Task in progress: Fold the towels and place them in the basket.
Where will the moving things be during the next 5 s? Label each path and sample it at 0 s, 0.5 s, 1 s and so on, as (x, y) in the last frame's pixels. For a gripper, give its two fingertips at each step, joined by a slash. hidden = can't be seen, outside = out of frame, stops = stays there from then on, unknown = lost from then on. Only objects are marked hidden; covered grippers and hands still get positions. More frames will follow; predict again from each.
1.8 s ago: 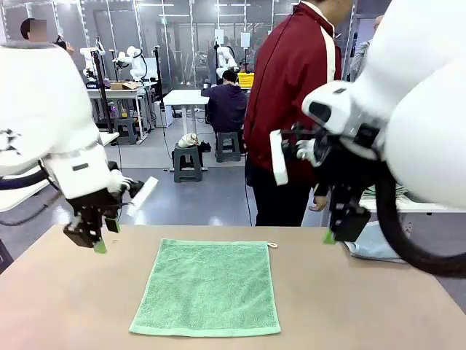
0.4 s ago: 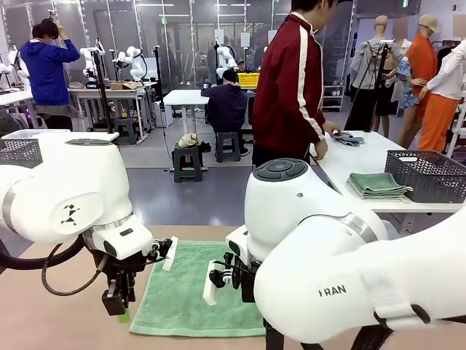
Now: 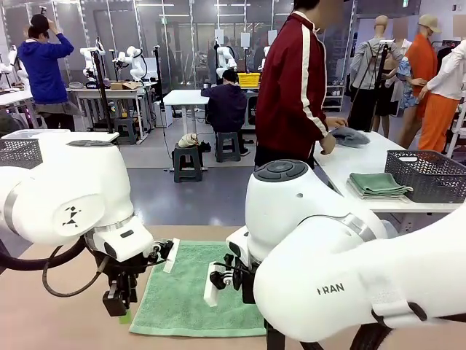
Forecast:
robot's left gripper: (126, 322)/(133, 303) (125, 329)/(134, 309) (123, 341)/(135, 314) (125, 346)/(140, 310) outside/(141, 315) outside/(140, 319) outside/(142, 317) outside/(143, 318) outside/(142, 323) (133, 348)/(143, 322) (138, 341)/(144, 325)
robot's right gripper: (271, 311)/outside (271, 309)/outside (268, 315)/outside (269, 318)/outside (271, 320)/outside (271, 320)/outside (272, 323)/outside (271, 323)/outside (271, 326)/outside stops

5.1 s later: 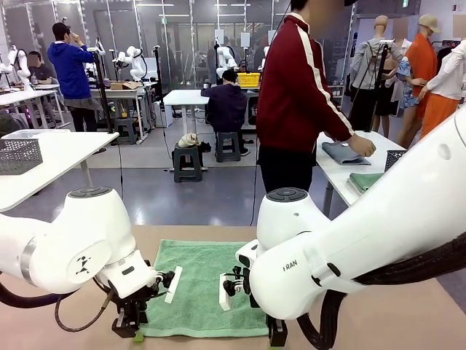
green towel: (209, 289) (209, 289) (209, 290) (209, 290) (209, 290) (209, 285) (209, 276) (209, 272) (209, 271) (209, 268) (209, 264)
robot's left gripper: (139, 341)/(145, 325) (141, 337)/(145, 326) (143, 330)/(144, 327) (144, 328)/(144, 327) (144, 328)/(144, 327) (144, 320)/(145, 319) (143, 292)/(144, 290) (143, 282)/(144, 280) (145, 277)/(145, 275) (154, 254)/(154, 252) (159, 234)/(160, 233)
robot's right gripper: (269, 328)/outside (269, 331)/(270, 345) (269, 336)/(269, 336) (270, 334)/(270, 335) (270, 334)/(270, 335) (269, 328)/(269, 329) (267, 299)/(267, 300) (265, 288)/(265, 289) (265, 285)/(265, 286) (255, 261)/(255, 262) (255, 242)/(255, 242)

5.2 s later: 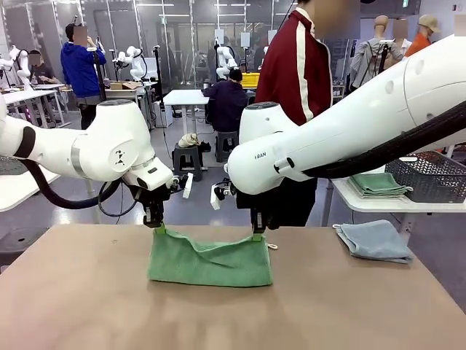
robot's left gripper: (161, 232)/(162, 231) (156, 233)/(157, 232) (158, 234)/(158, 233) (165, 237)/(165, 236) (169, 236)/(169, 235) (164, 240)/(164, 240) (166, 244)/(166, 243) (165, 245)/(166, 235) (148, 218)/(151, 207) (116, 204)/(122, 192) (96, 212)/(103, 203)
robot's right gripper: (256, 238)/(256, 239) (263, 236)/(263, 236) (263, 236)/(263, 236) (259, 237)/(259, 238) (256, 239)/(256, 239) (260, 242)/(260, 243) (261, 247)/(260, 247) (262, 239)/(261, 248) (271, 220)/(268, 230) (285, 211)/(268, 214) (293, 216)/(272, 216)

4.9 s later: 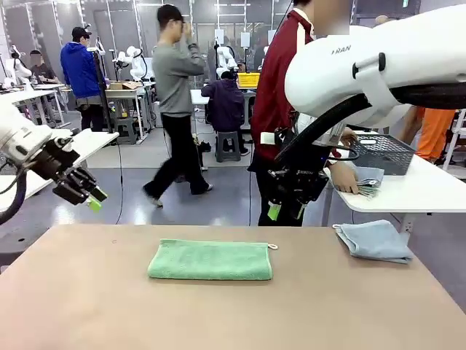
robot's left gripper: (98, 209)/(105, 200) (89, 218)/(99, 208) stops
robot's right gripper: (294, 216)/(272, 216) (293, 214)/(272, 214) (288, 217)/(265, 215) (276, 251)/(253, 249) (271, 260)/(250, 260) (270, 258)/(250, 257) (271, 259)/(252, 258) stops

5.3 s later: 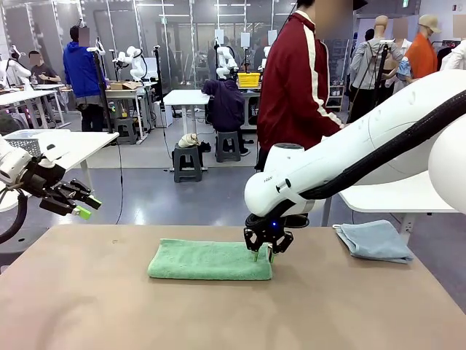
green towel: (211, 260) (211, 260) (211, 260) (211, 260) (211, 260) (211, 260) (212, 260) (214, 260) (223, 260) (220, 259) (208, 260)
robot's right gripper: (269, 262)/(255, 260) (271, 262)/(257, 260) (269, 263)/(260, 262) (269, 263)/(260, 262) (270, 262)/(261, 261) (269, 264)/(263, 263) (266, 264)/(265, 264) (269, 263)/(268, 262) (278, 250)/(276, 250) (264, 235)/(263, 235) (229, 231)/(228, 231)

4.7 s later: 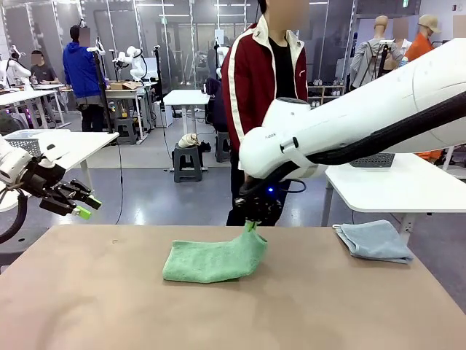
green towel: (217, 259) (202, 260) (194, 260) (191, 262) stops
robot's right gripper: (253, 230)/(252, 230) (213, 235)/(212, 235) (189, 240)/(187, 239) (177, 248)/(176, 248) (172, 255)/(167, 252) (179, 249)/(168, 244) (220, 223)/(211, 220) (237, 223)/(228, 220) stops

